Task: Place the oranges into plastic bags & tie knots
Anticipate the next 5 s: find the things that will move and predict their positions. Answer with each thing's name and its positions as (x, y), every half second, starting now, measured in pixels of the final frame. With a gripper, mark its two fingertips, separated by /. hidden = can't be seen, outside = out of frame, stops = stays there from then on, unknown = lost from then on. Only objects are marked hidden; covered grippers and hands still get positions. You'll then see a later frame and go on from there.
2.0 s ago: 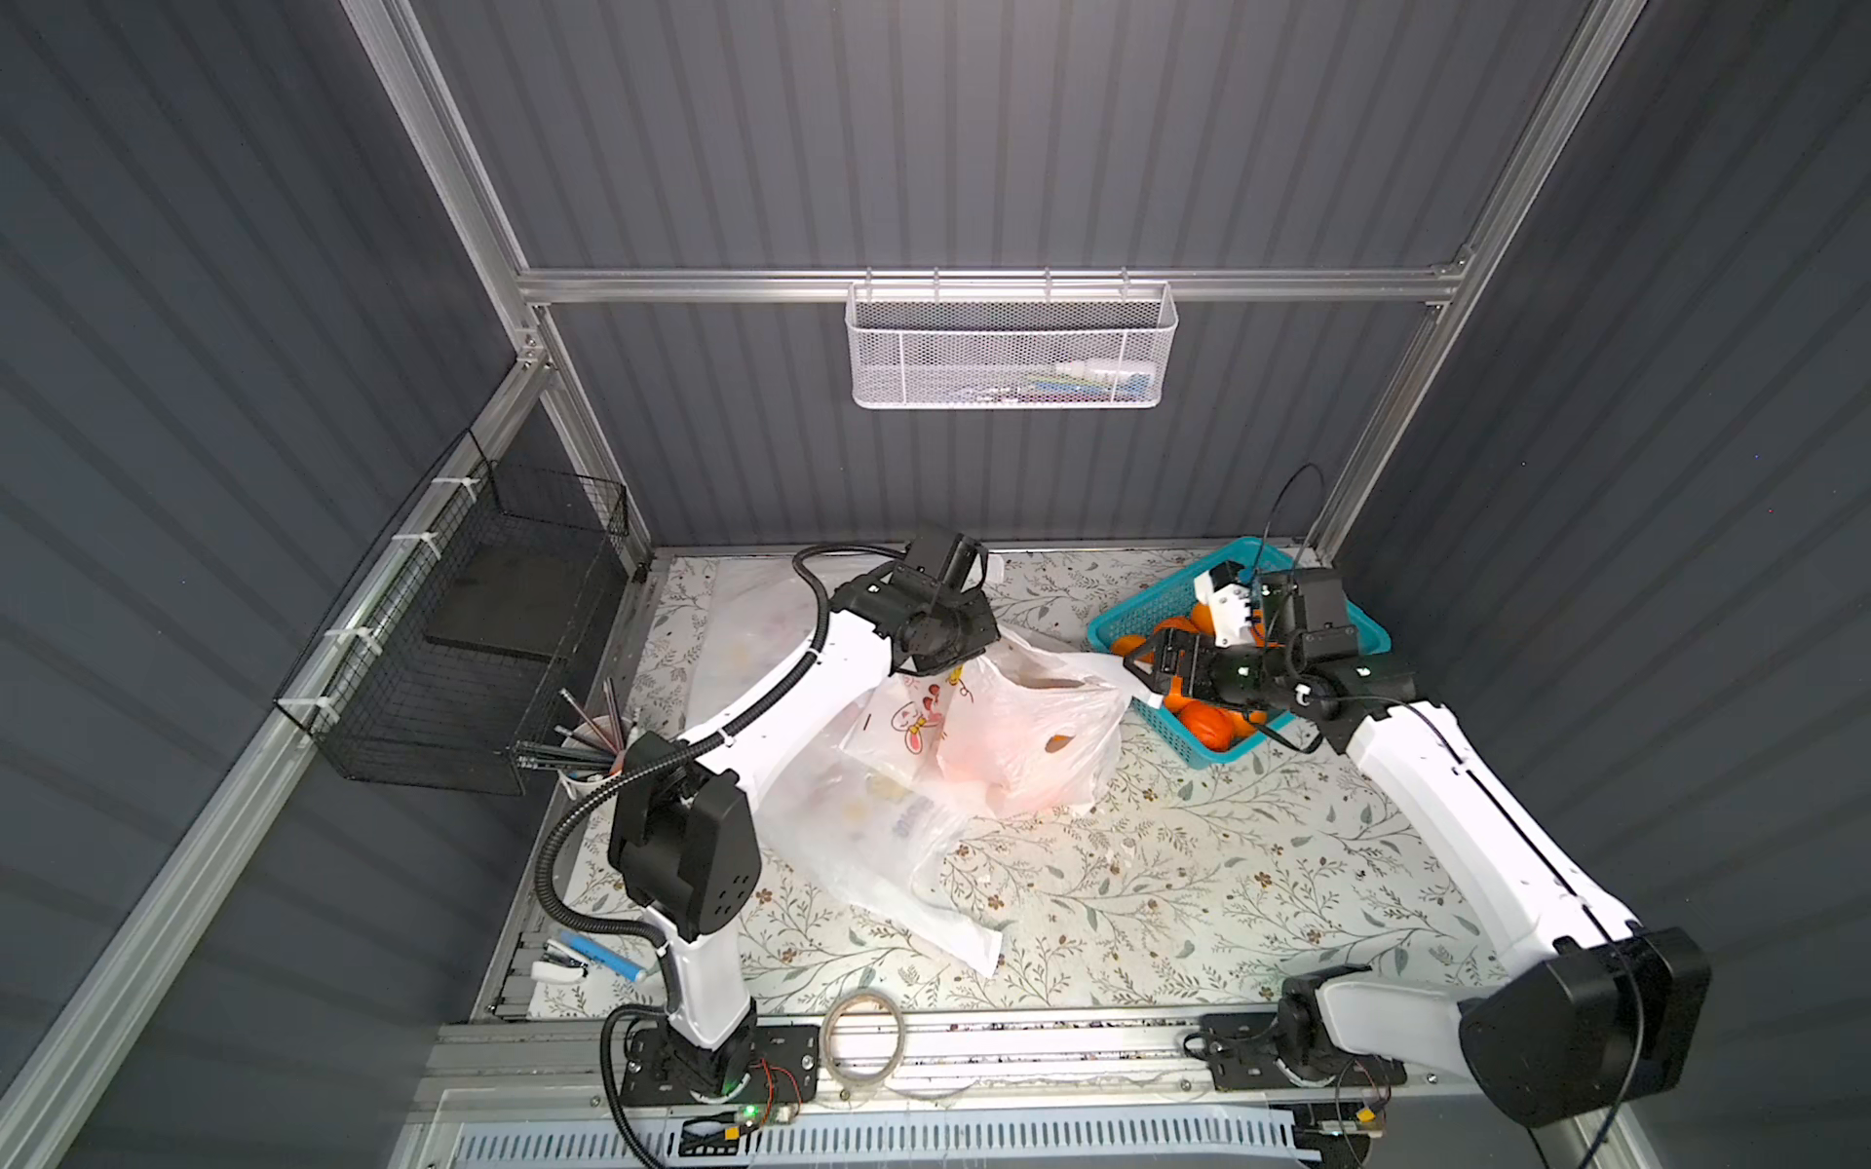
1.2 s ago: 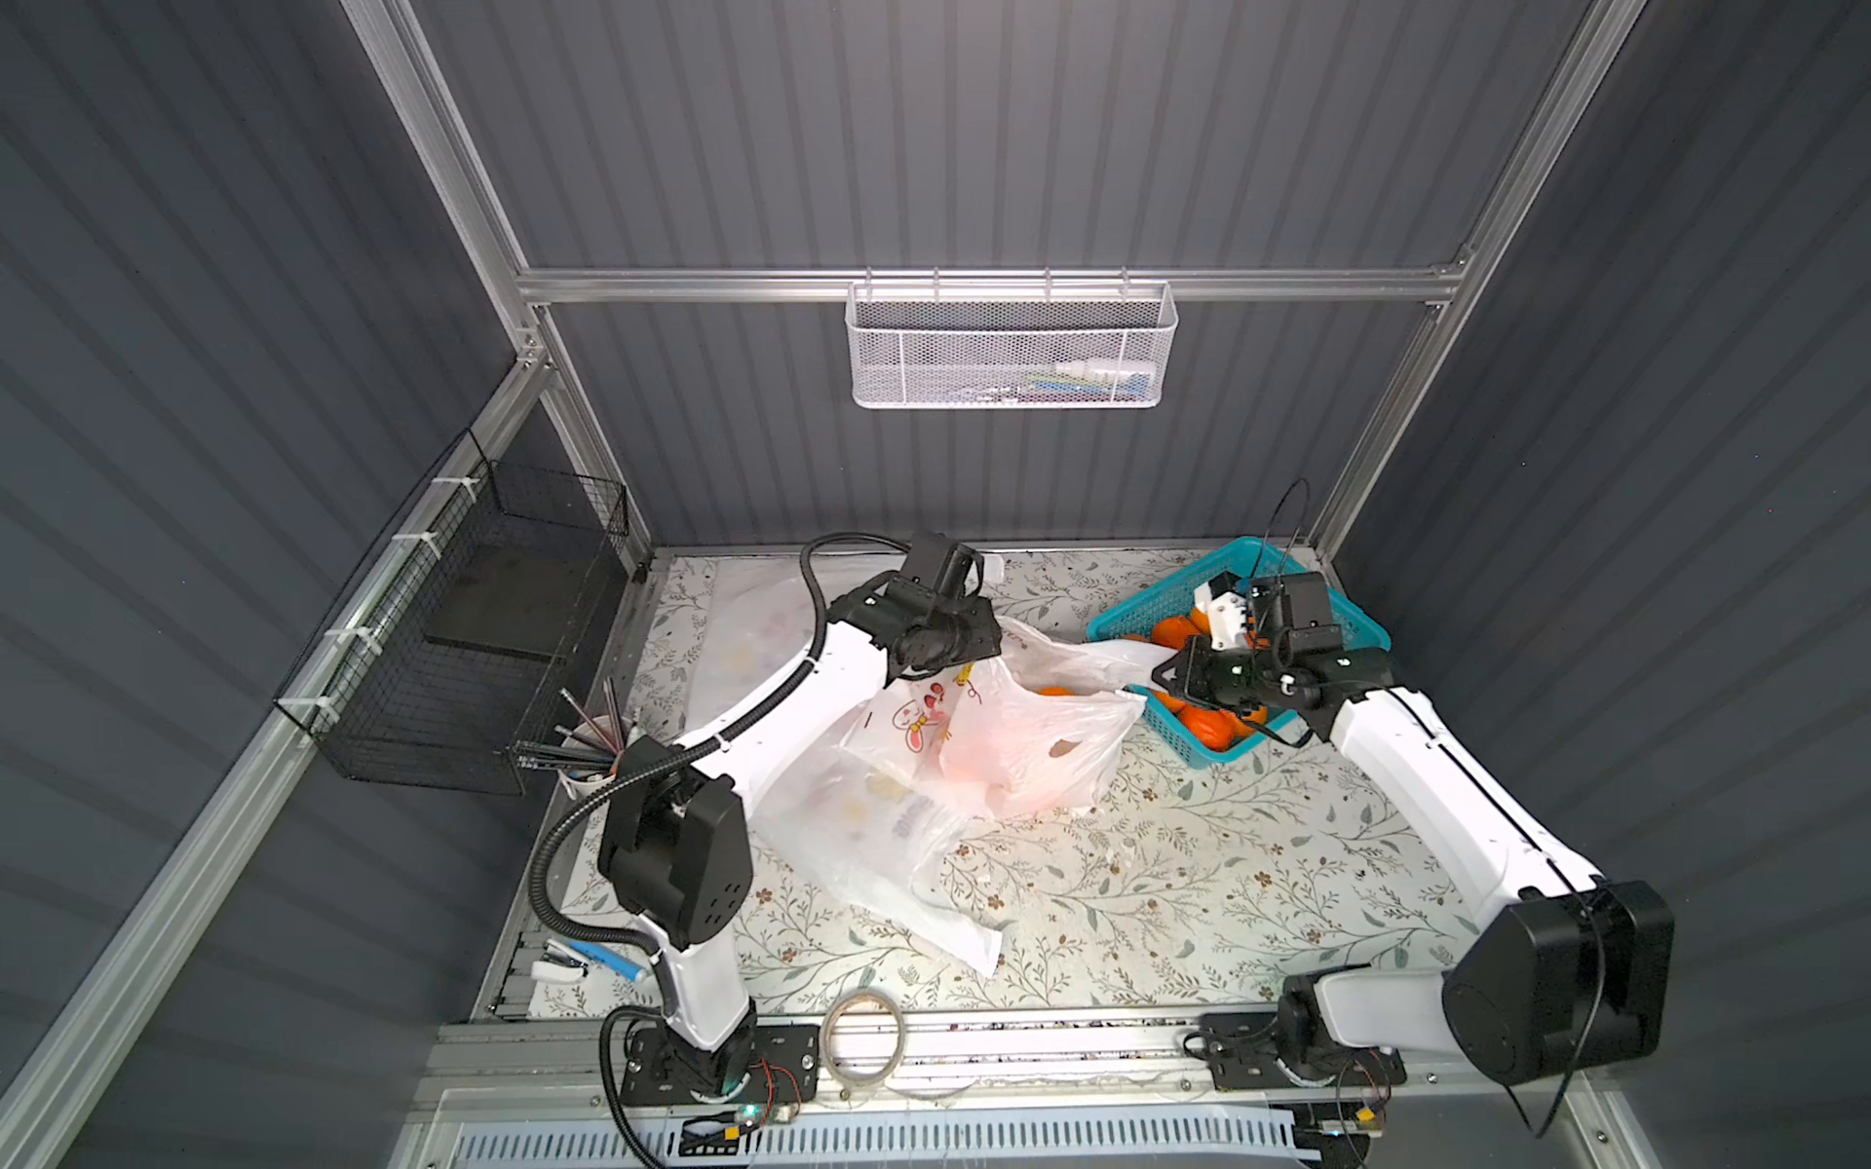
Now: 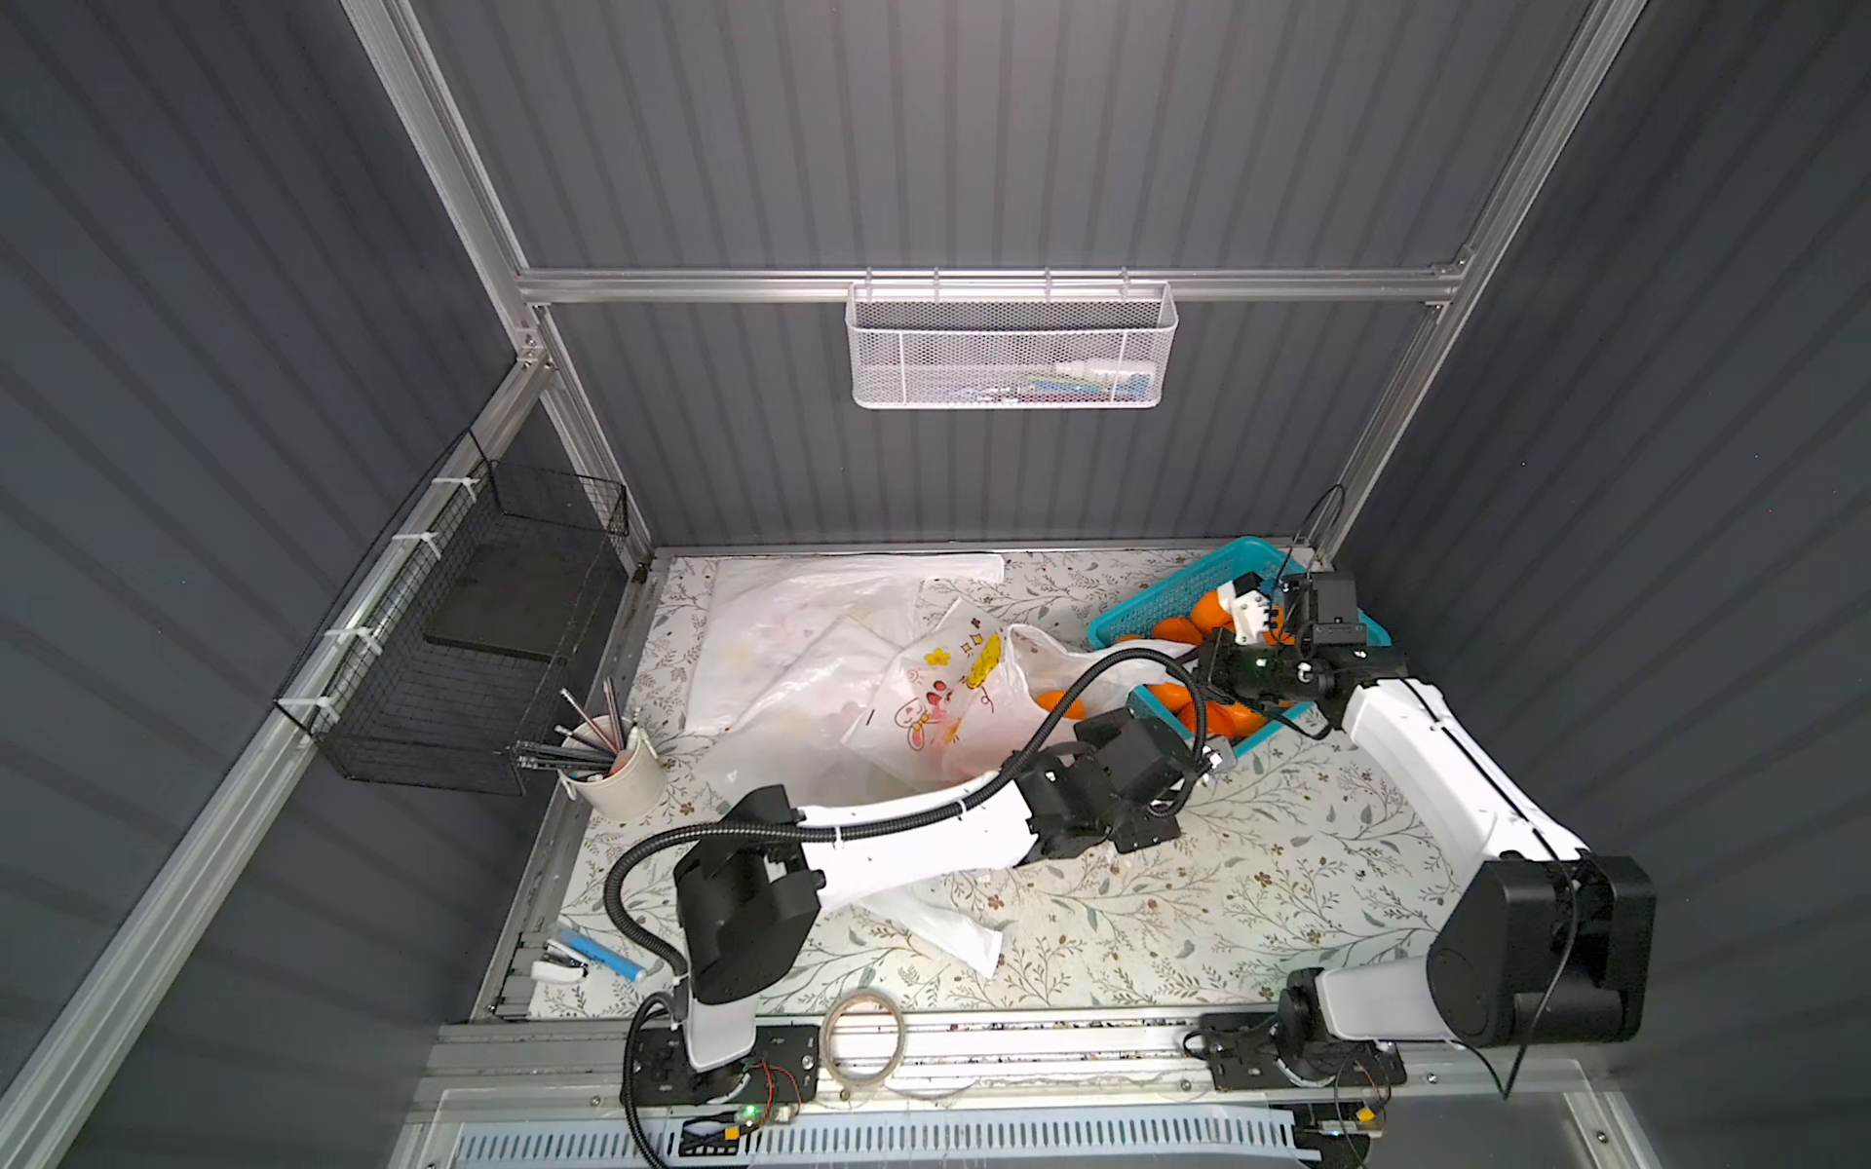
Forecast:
white plastic bag with oranges: (994, 716) (994, 710) (1027, 687) (1058, 669) (1057, 705) (1061, 724) stops
robot's left gripper: (1126, 724)/(1158, 801) (1128, 745)/(1130, 751) (1049, 640)/(1050, 641) (959, 497)/(960, 498) (994, 573)/(995, 574) (1002, 582)/(1002, 583) (1018, 606)/(1018, 607) (1019, 609)/(1019, 610) (979, 574)/(991, 624) (959, 627)/(979, 681) (1011, 648)/(1018, 674)
robot's right gripper: (1170, 665)/(1170, 665) (1167, 665)/(1167, 665) (1184, 622)/(1184, 622) (1252, 546)/(1252, 546) (1217, 593)/(1223, 596) (1203, 627)/(1235, 591) (1046, 702)/(1064, 635) (995, 669)/(1000, 639) (993, 650)/(993, 650) stops

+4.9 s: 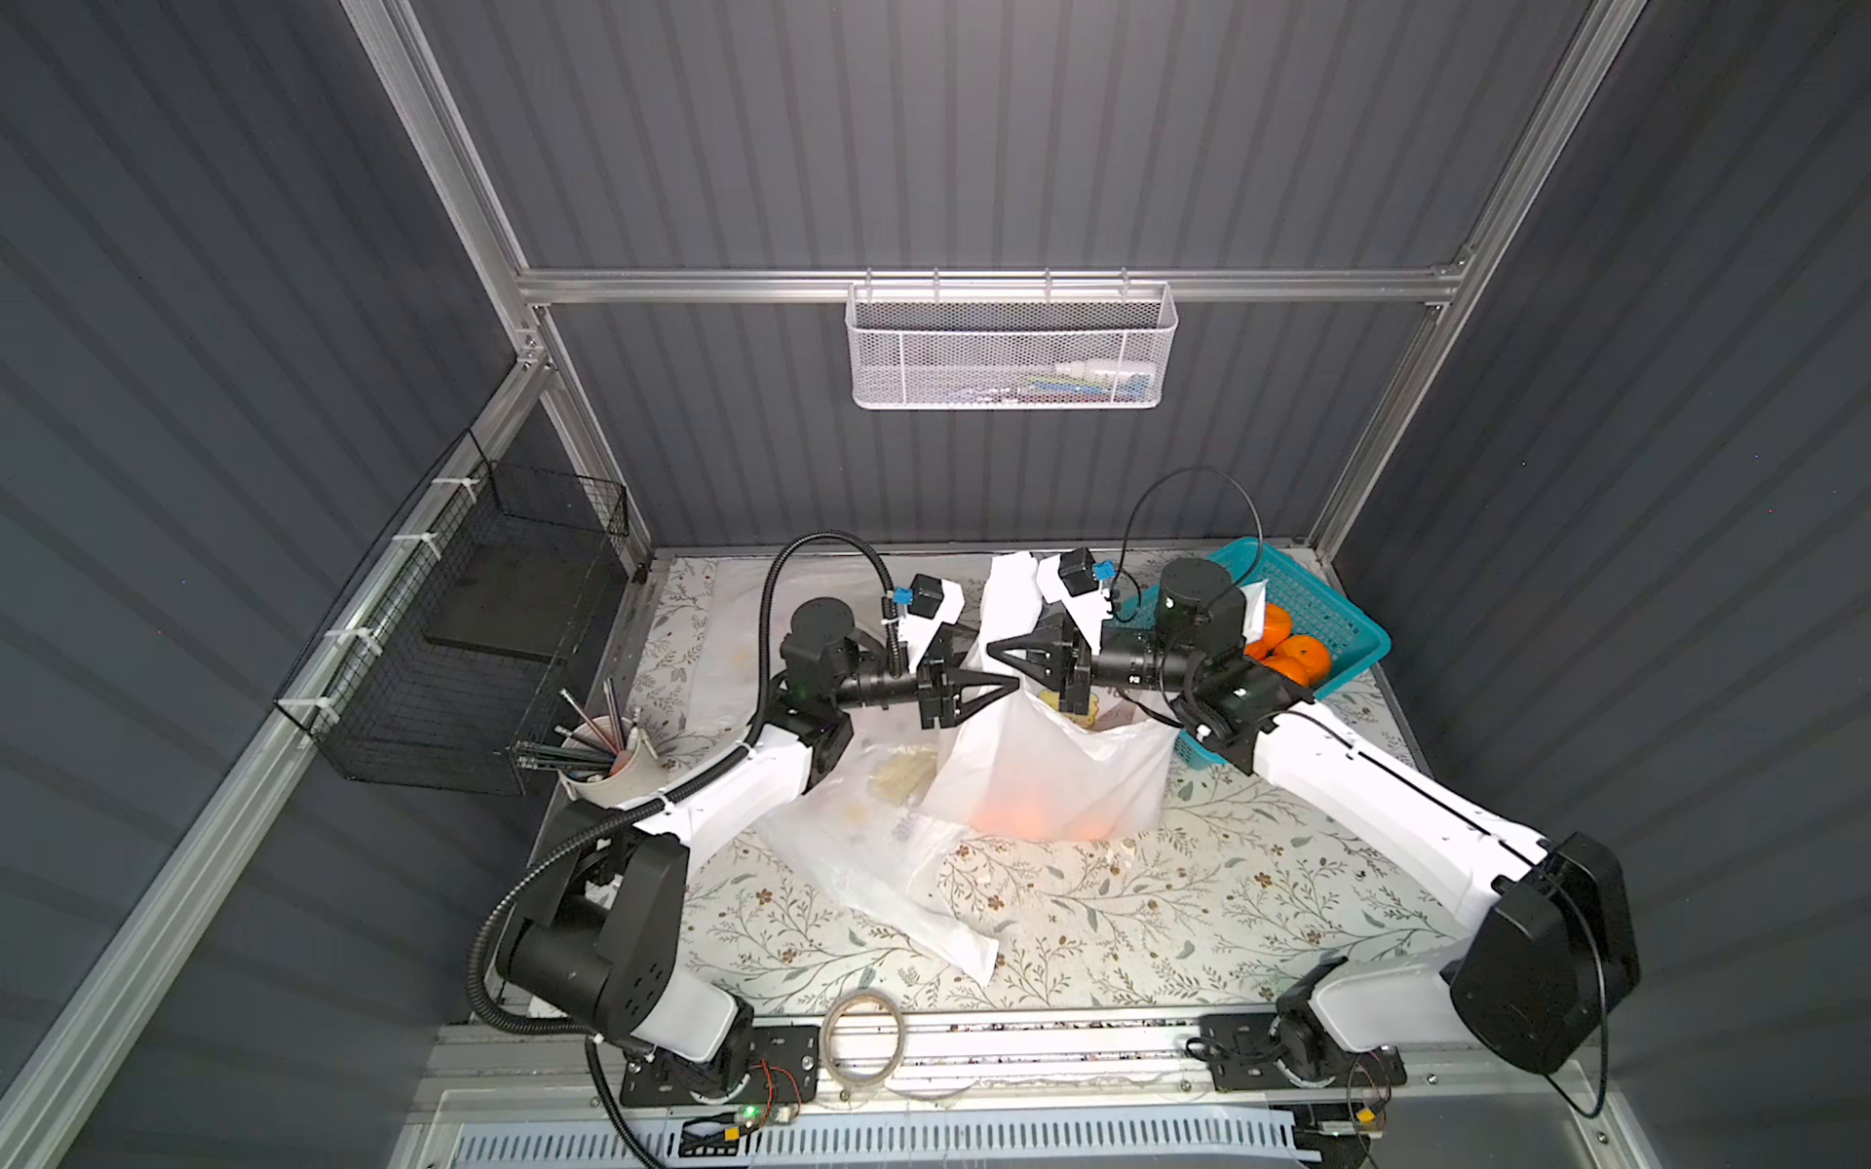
robot's left gripper: (1007, 645)/(1016, 680) (1016, 656)/(1016, 657) (989, 649)/(990, 649) (988, 649)/(988, 649) (988, 652)/(988, 653) stops
robot's right gripper: (991, 650)/(991, 649) (997, 645)/(1006, 616) (1159, 633)/(1212, 561) (1204, 681)/(1254, 645) (1167, 675)/(1197, 635) (1163, 702)/(1194, 647) (1155, 692)/(1181, 636) (1123, 669)/(1134, 626) (1106, 652)/(1111, 643) (1085, 687)/(1105, 652) (1139, 706)/(1173, 636)

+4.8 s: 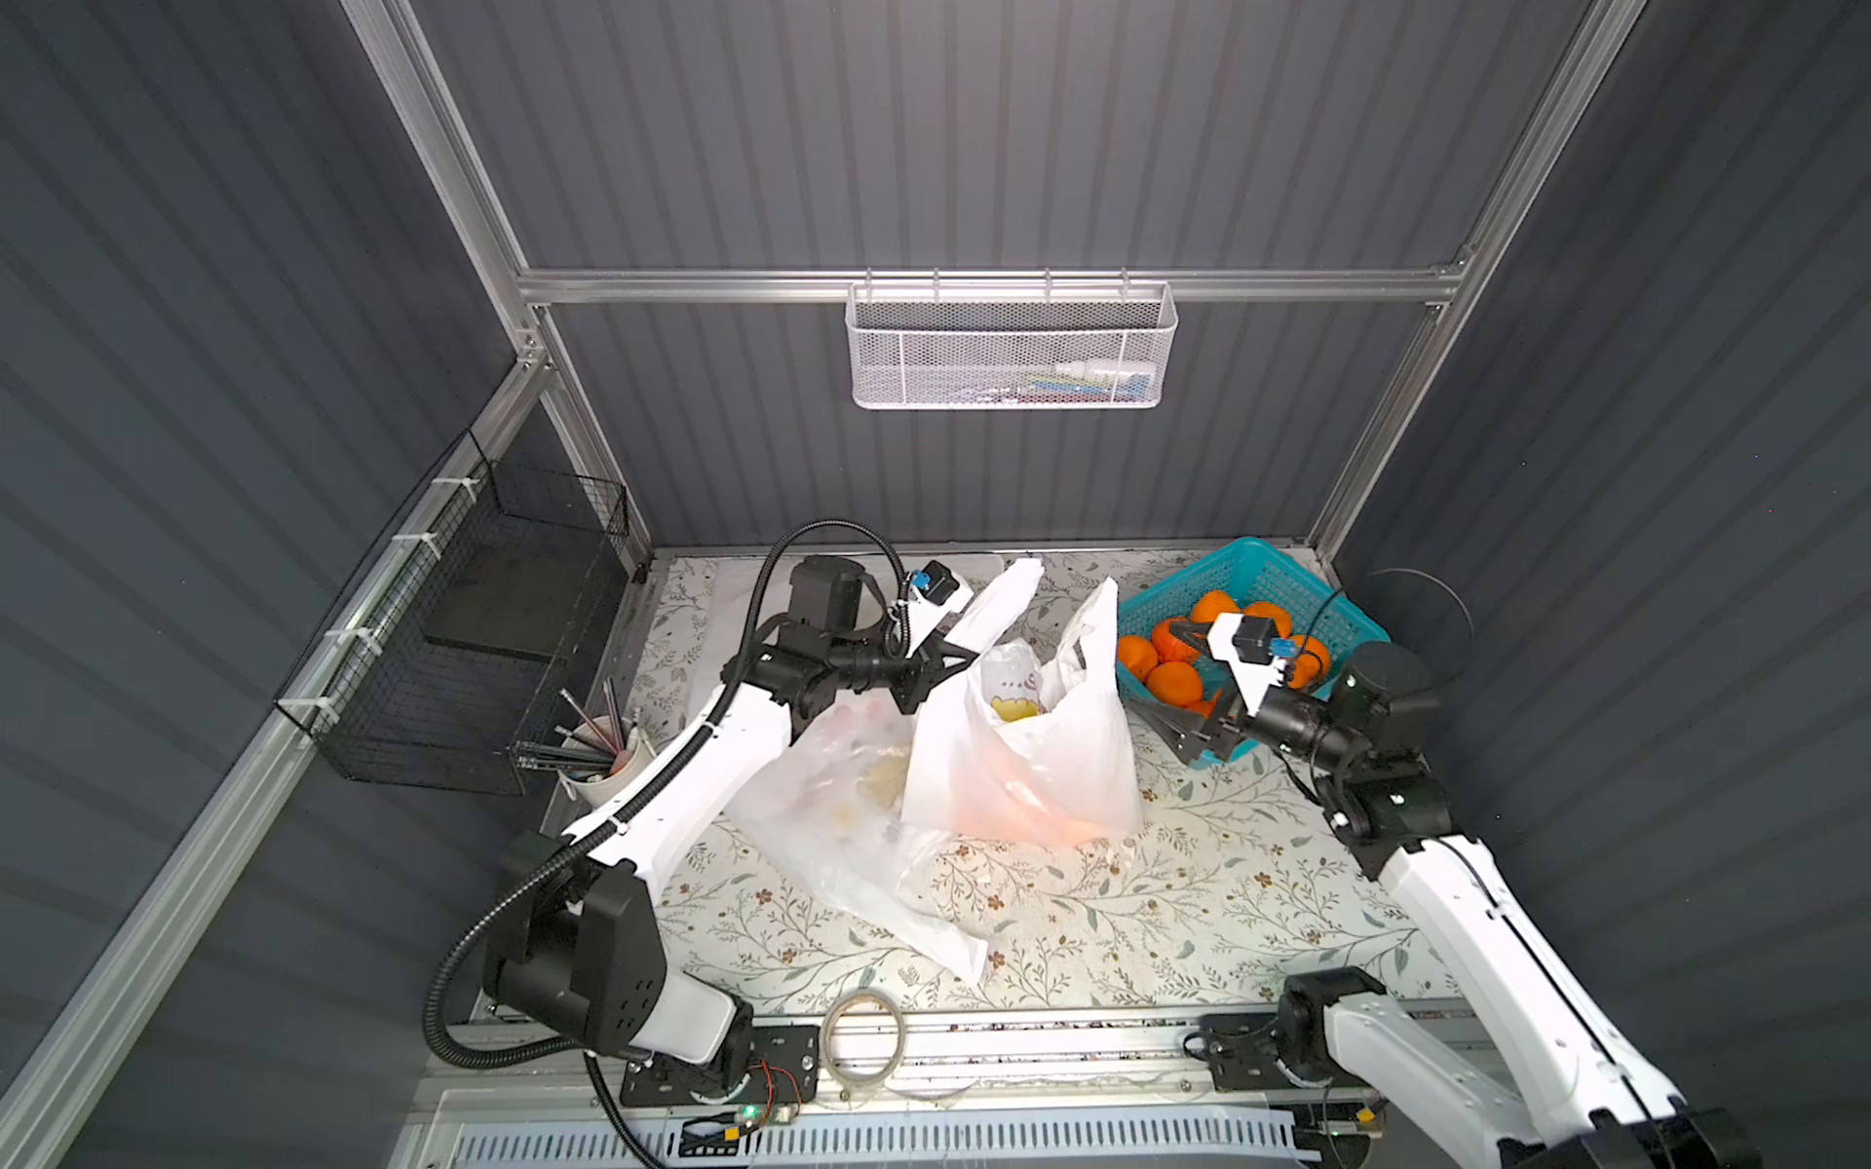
robot's left gripper: (977, 658)/(977, 659) (978, 652)/(978, 653) (986, 656)/(986, 656) (1013, 653)/(1013, 653) (1027, 656)/(1028, 656) (1033, 662)/(1033, 663) (1034, 663)/(1035, 664) (1035, 664)/(1035, 664) (1036, 661)/(1036, 662) (986, 652)/(987, 653) (1004, 689)/(1007, 696)
robot's right gripper: (1131, 703)/(1170, 633) (1119, 692)/(1140, 636) (1099, 663)/(1102, 653) (1086, 682)/(1090, 661) (1115, 697)/(1127, 651) (1085, 721)/(1090, 662) (1073, 733)/(1075, 666) (1043, 726)/(1042, 675) (1035, 699)/(1035, 692) (1074, 676)/(1074, 675) (1083, 683)/(1084, 682)

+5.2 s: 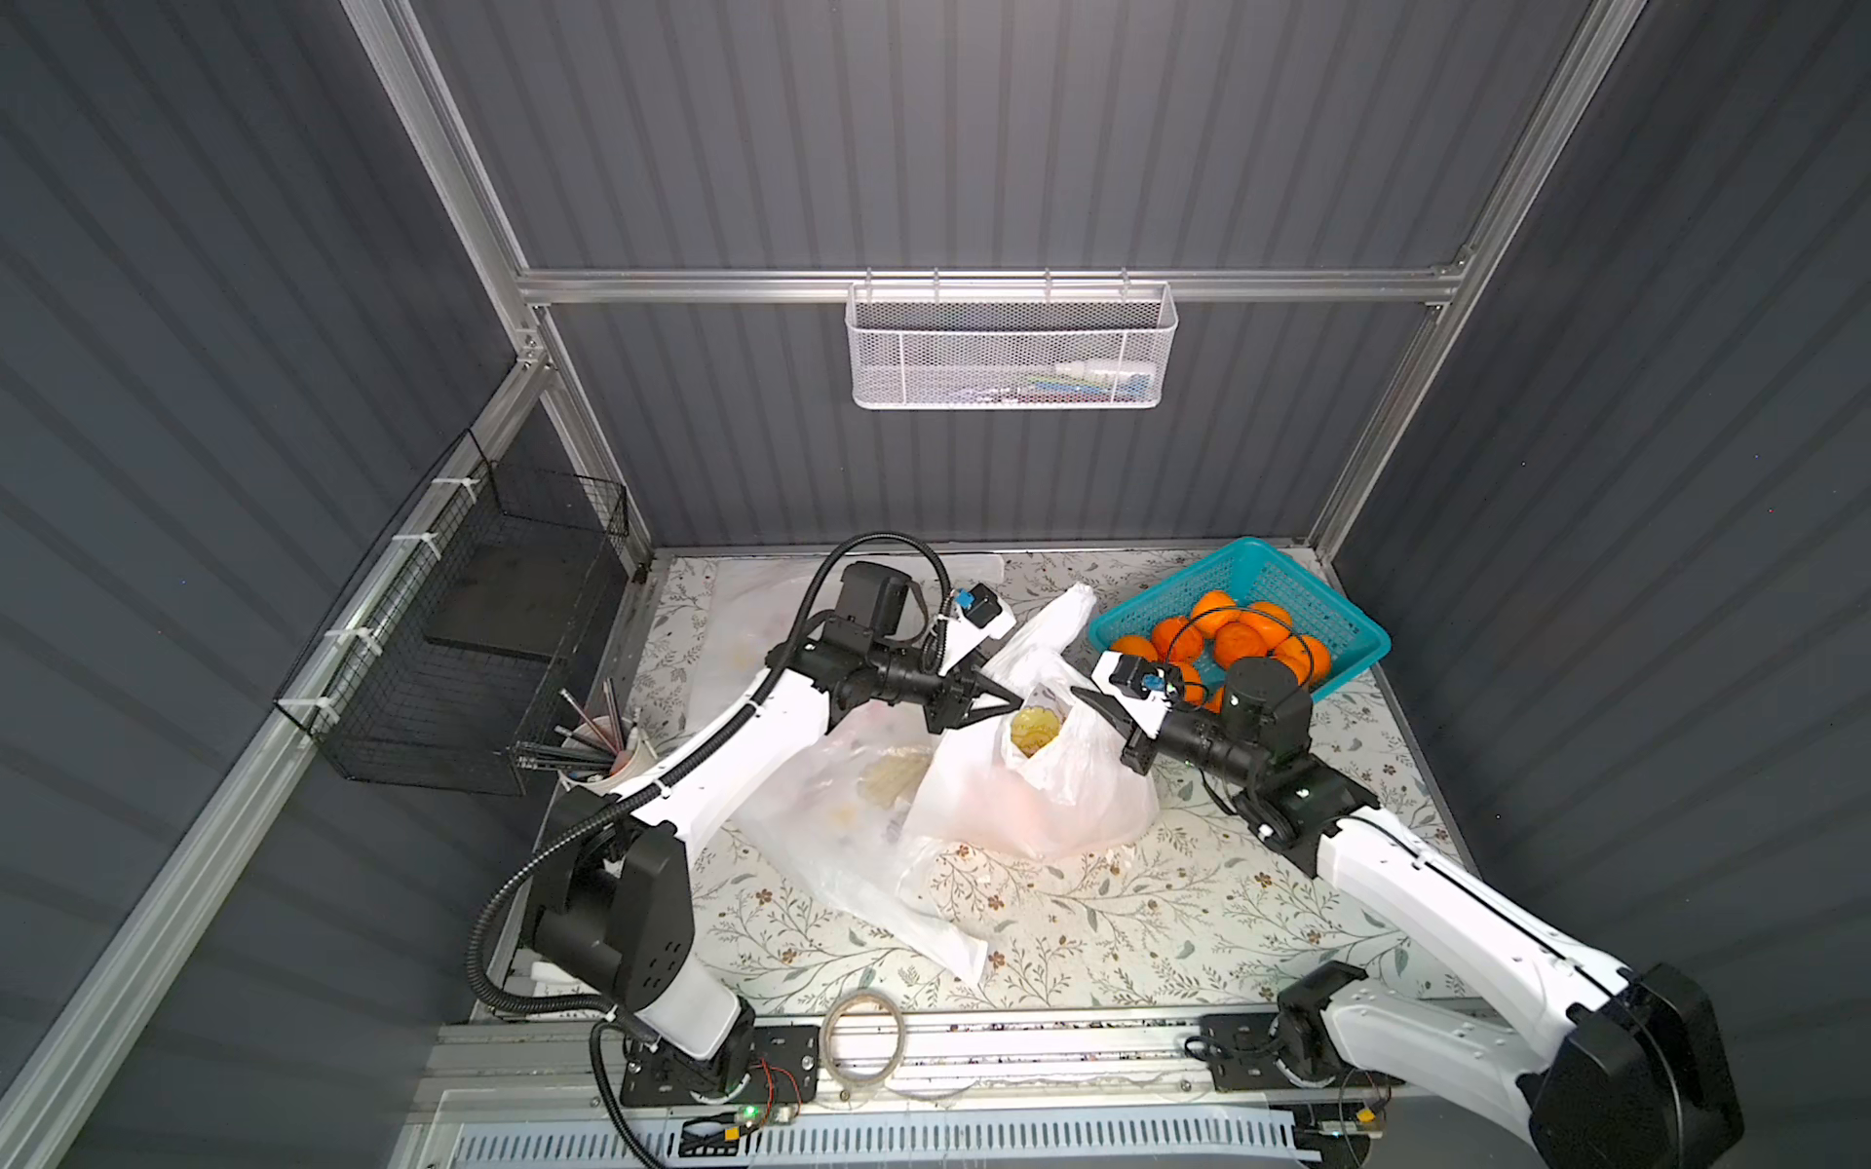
robot's left gripper: (1015, 688)/(1021, 704) (1034, 674)/(1044, 712) (1044, 660)/(1054, 701) (1052, 673)/(1054, 680) (1056, 671)/(1056, 672) (1053, 660)/(1053, 661) (1051, 670)/(1051, 670) (1051, 671)/(1051, 672) (1047, 662)/(1047, 663) stops
robot's right gripper: (1075, 686)/(1075, 686) (1077, 678)/(1078, 677) (1079, 673)/(1079, 673) (1077, 678)/(1078, 677) (1094, 662)/(1100, 654) (1113, 696)/(1151, 618) (1094, 643)/(1116, 568) (1066, 633)/(1070, 579) (1084, 640)/(1085, 639) (1065, 708)/(1065, 707) (1124, 649)/(1141, 610)

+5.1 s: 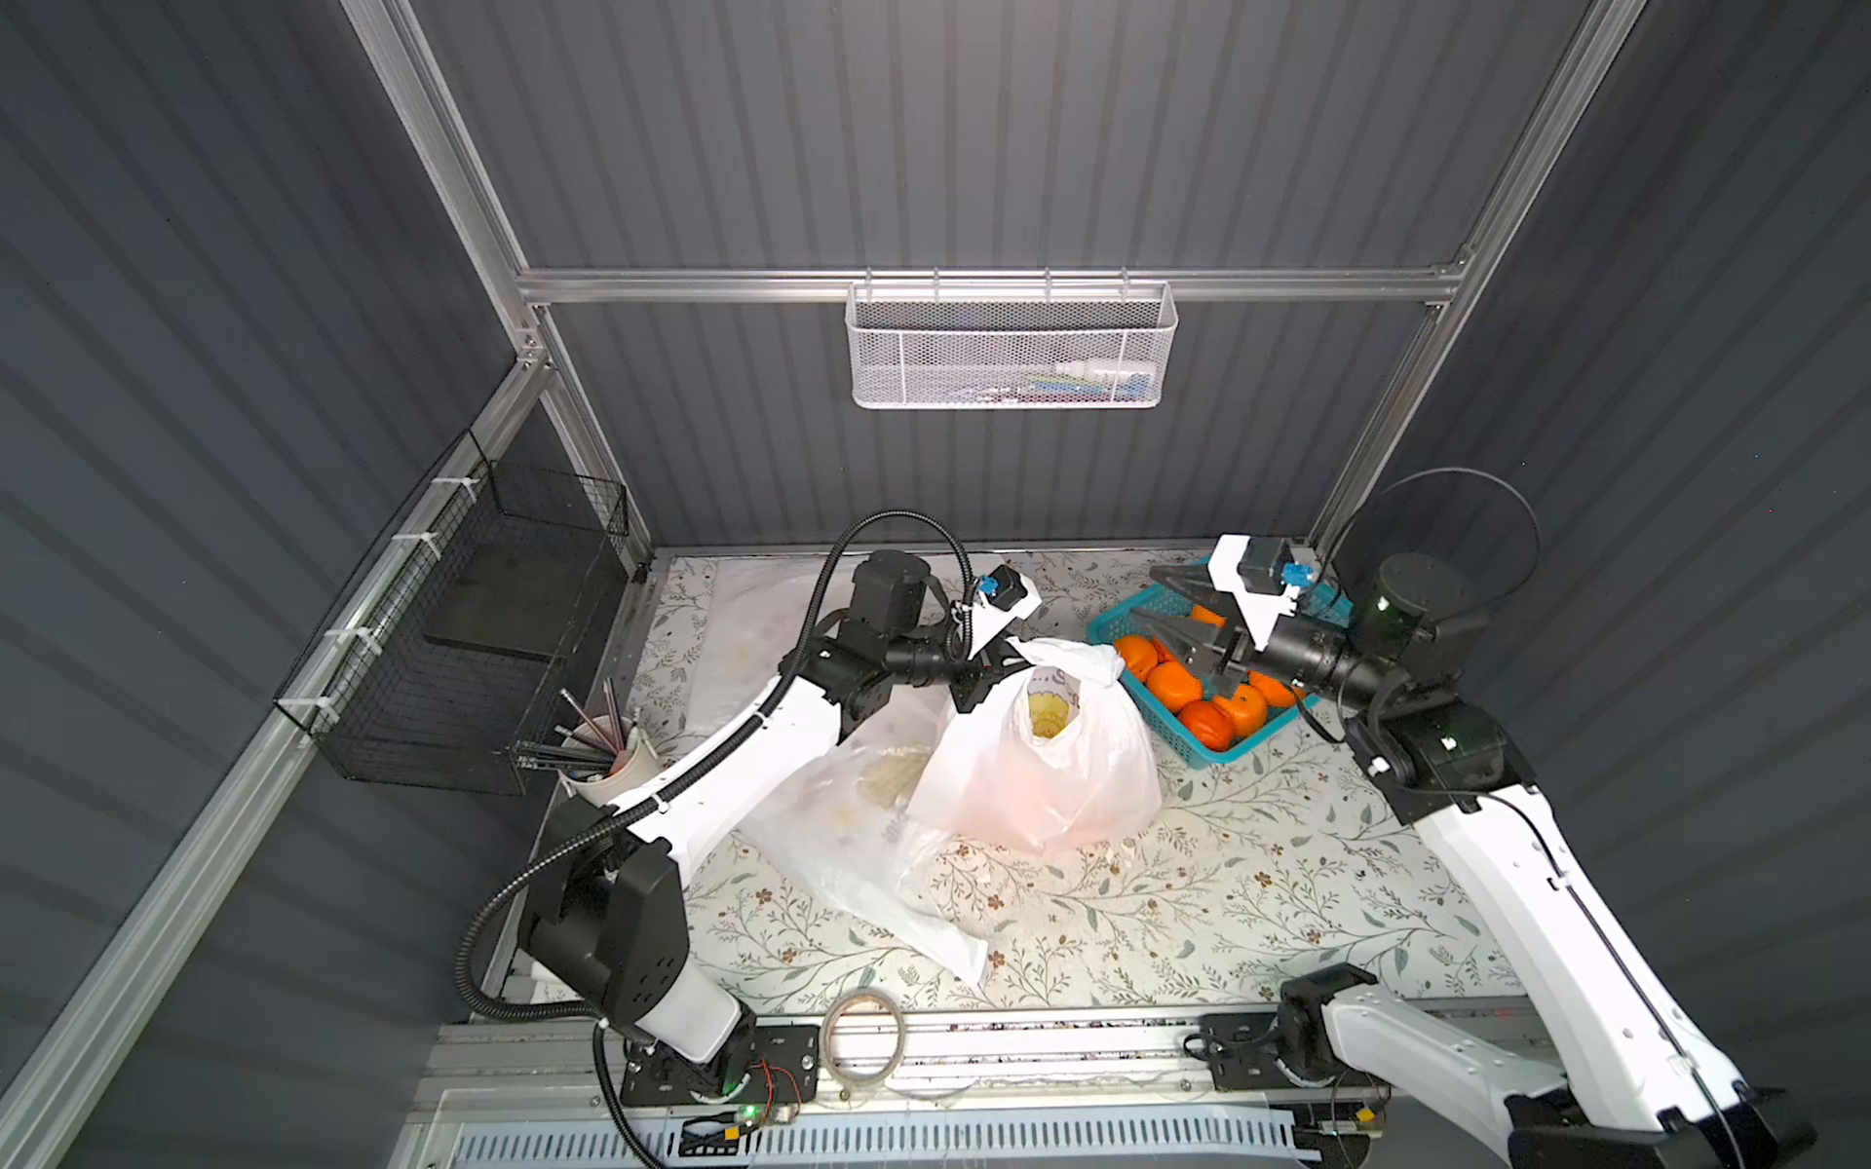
robot's left gripper: (1041, 658)/(1042, 658) (1042, 659)/(1042, 660) (1040, 663)/(1040, 664) (1038, 659)/(1038, 660) (1035, 661)/(1035, 662) (1031, 639)/(1031, 640) (1040, 646)/(1041, 647) (1043, 674)/(1060, 698) (952, 624)/(991, 662) (992, 669)/(1020, 692) (1040, 692)/(1061, 715)
robot's right gripper: (1132, 616)/(1151, 578) (1069, 658)/(1083, 621) (1038, 688)/(1053, 643) (1039, 684)/(1047, 663) (1044, 650)/(1044, 650) (1046, 610)/(1046, 609) (1036, 613)/(1036, 613) (1033, 630)/(1034, 630) stops

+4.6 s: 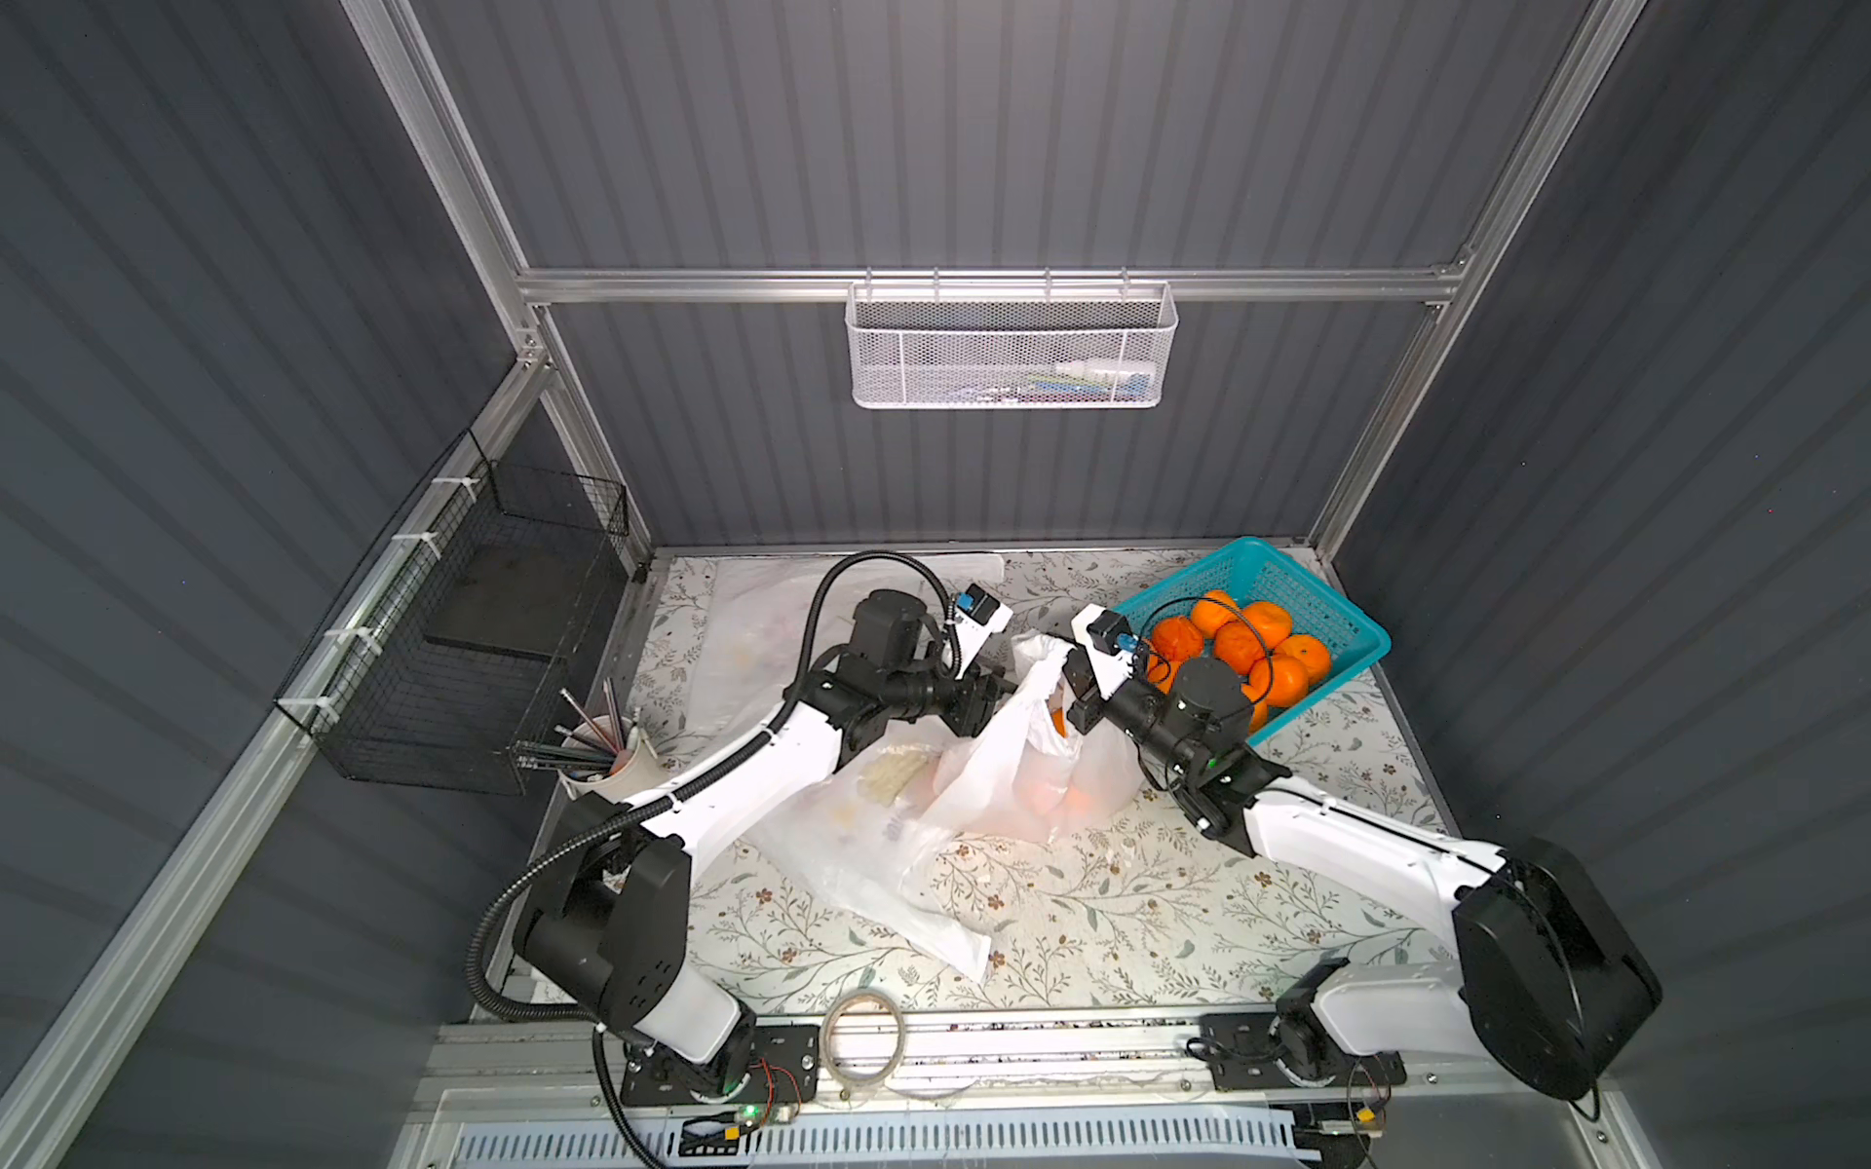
robot's left gripper: (1006, 674)/(1032, 698) (1044, 689)/(1064, 712) (1023, 696)/(1047, 717) (945, 649)/(976, 658) (1018, 645)/(1031, 627) (1037, 646)/(1042, 634) (1040, 647)/(1043, 639) stops
robot's right gripper: (1048, 638)/(1048, 637) (1044, 636)/(1044, 636) (1044, 650)/(1044, 650) (1047, 651)/(1047, 651) (1046, 652)/(1047, 652) (1045, 652)/(1046, 652) (1047, 651)/(1047, 651) (1041, 663)/(1056, 649) (1093, 711)/(1153, 661) (1044, 764)/(1064, 743) (1020, 714)/(1049, 705)

